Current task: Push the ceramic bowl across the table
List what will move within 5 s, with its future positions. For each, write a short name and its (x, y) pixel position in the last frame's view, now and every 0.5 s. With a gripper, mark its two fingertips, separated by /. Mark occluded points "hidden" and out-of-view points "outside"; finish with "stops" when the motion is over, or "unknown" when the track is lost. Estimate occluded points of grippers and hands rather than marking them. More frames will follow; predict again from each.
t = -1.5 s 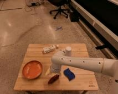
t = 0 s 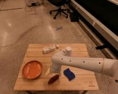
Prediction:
orange ceramic bowl: (32, 70) (32, 70) (32, 70) (32, 70) (32, 70) (32, 70) (35, 69) (39, 68) (44, 67) (47, 65) (49, 65)
robot's right gripper: (59, 75)/(46, 76) (59, 75)/(46, 76) (56, 73)/(43, 75) (49, 68)/(36, 71) (48, 66)/(36, 69) (51, 66)/(39, 69) (55, 66)/(43, 69) (59, 65)/(48, 68) (62, 63)/(51, 65) (65, 63)/(54, 65) (67, 64)/(56, 65)

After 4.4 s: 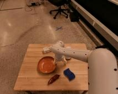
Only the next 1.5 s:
orange ceramic bowl: (47, 65) (48, 65) (50, 64) (51, 64)
robot's right gripper: (65, 63)/(53, 65) (67, 64)/(56, 65) (69, 64)/(58, 65) (68, 65)/(57, 65)

